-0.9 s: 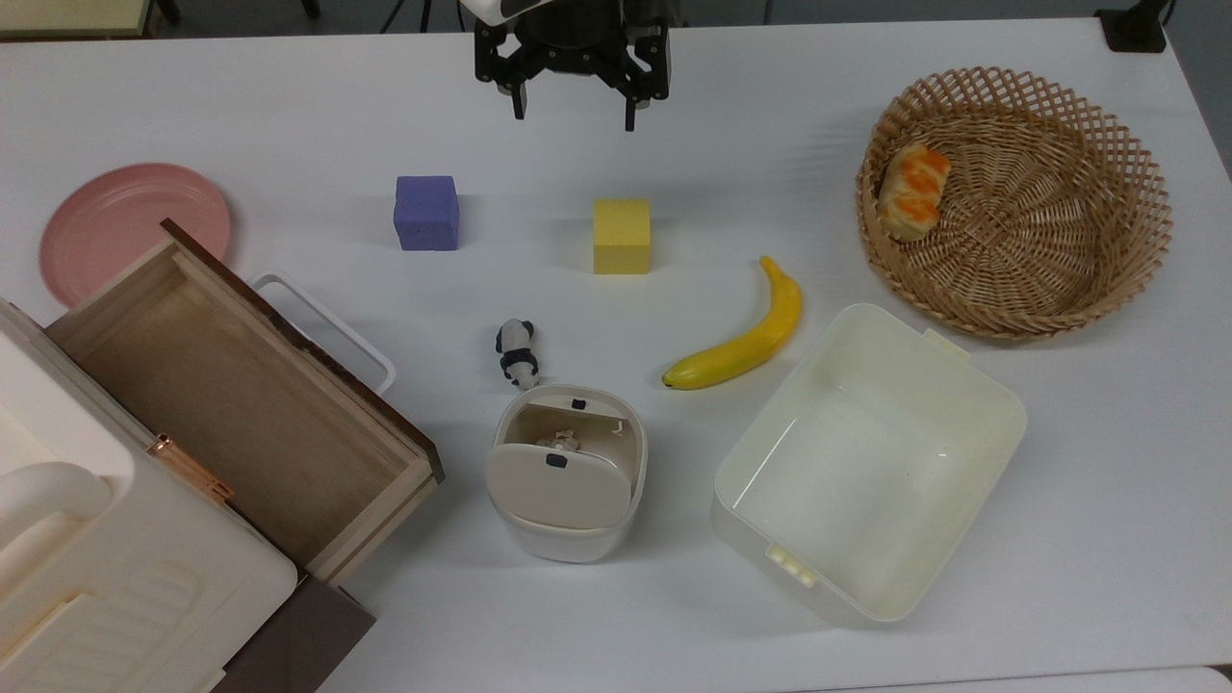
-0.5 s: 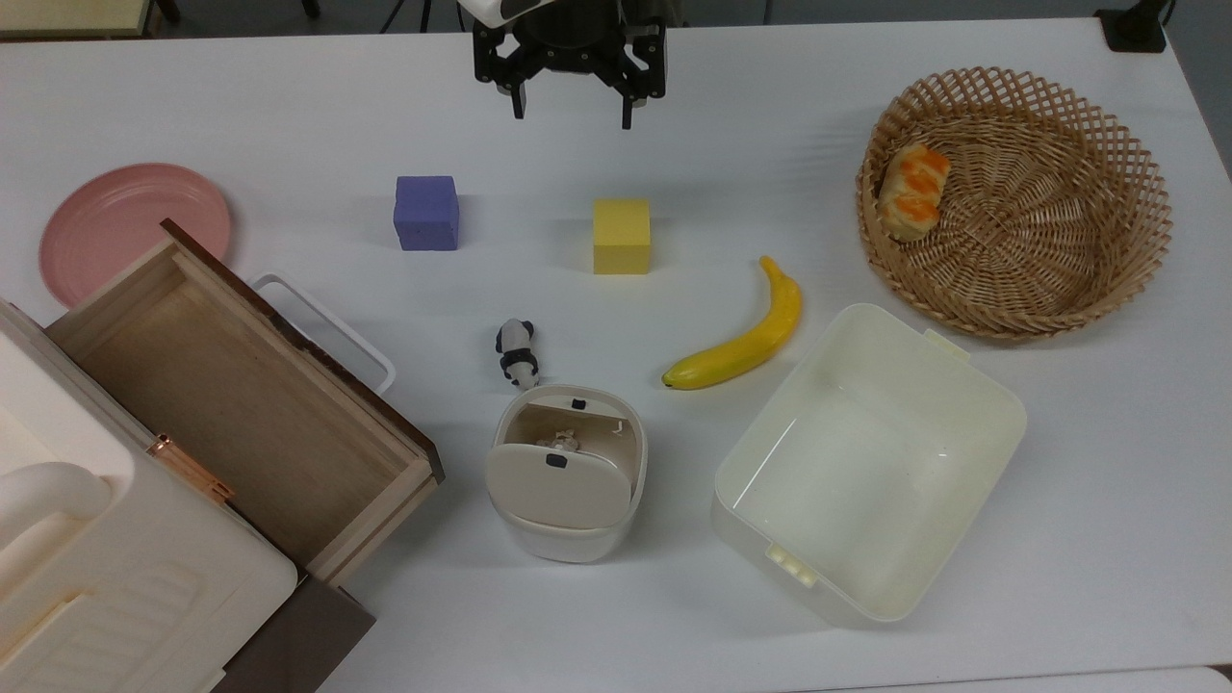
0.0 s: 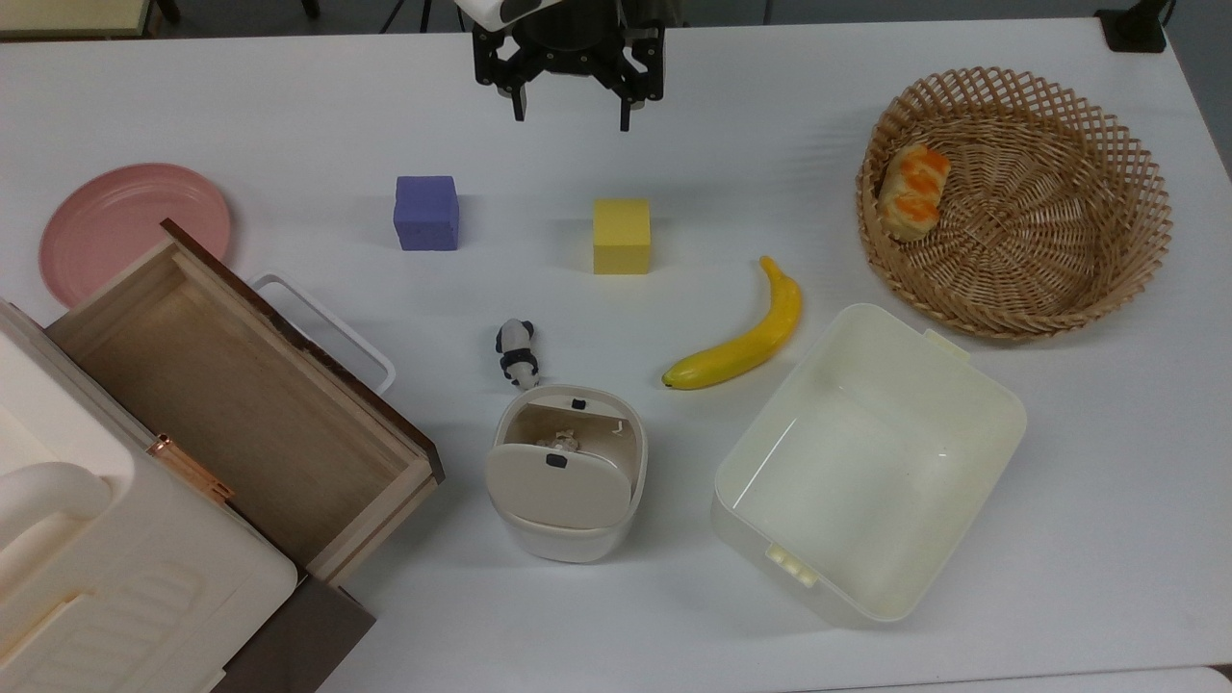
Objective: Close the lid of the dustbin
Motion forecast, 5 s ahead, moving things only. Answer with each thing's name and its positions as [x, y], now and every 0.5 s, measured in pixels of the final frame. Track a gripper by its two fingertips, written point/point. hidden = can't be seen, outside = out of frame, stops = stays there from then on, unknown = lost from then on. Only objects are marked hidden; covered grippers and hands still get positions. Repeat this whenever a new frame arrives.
white dustbin lid: [558, 487] [558, 487] [558, 487] [558, 487] [558, 487] [558, 487] [559, 485] [561, 478] [564, 467] [571, 455] [576, 450]
gripper: [526, 115]/[622, 124] [538, 131]/[609, 136] [532, 230]/[575, 233] [517, 325]/[556, 327] [533, 404]/[554, 405] [540, 457]/[548, 457] [539, 467]/[542, 467] [543, 470]/[545, 470] [545, 455]/[546, 455] [566, 441]/[567, 441] [571, 437]/[572, 437]

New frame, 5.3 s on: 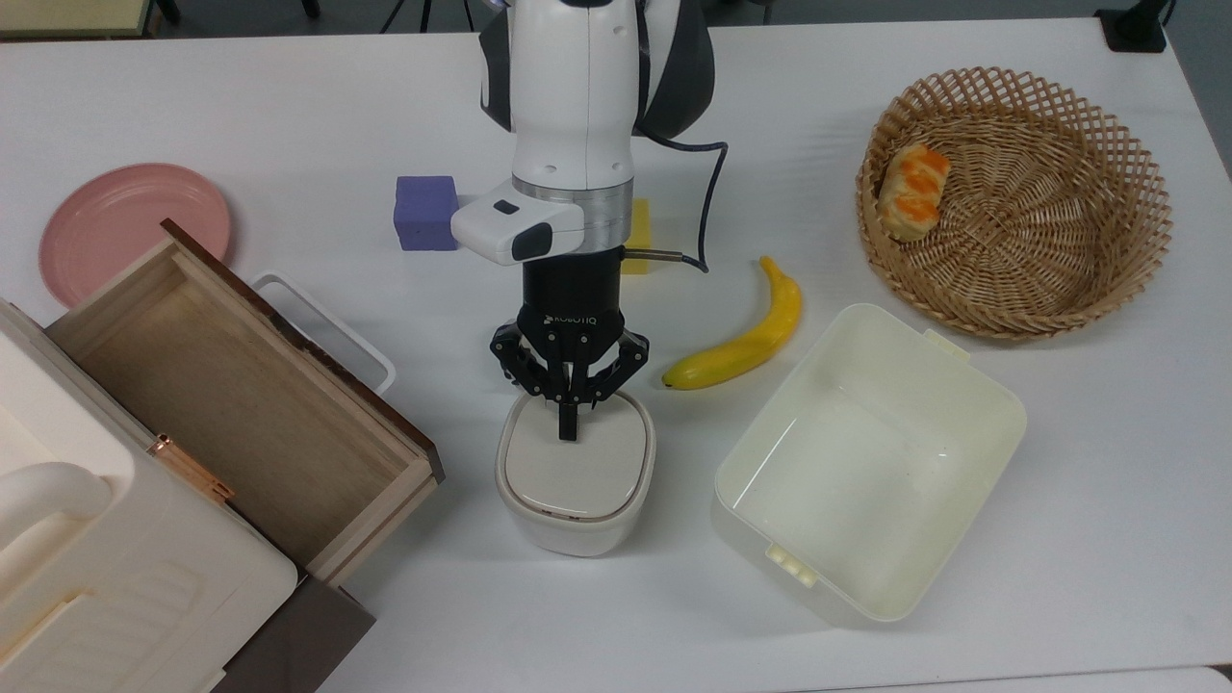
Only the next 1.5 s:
gripper: [571, 437]/[572, 437] [552, 420]/[553, 420] [499, 301]/[520, 305] [491, 165]/[565, 176]

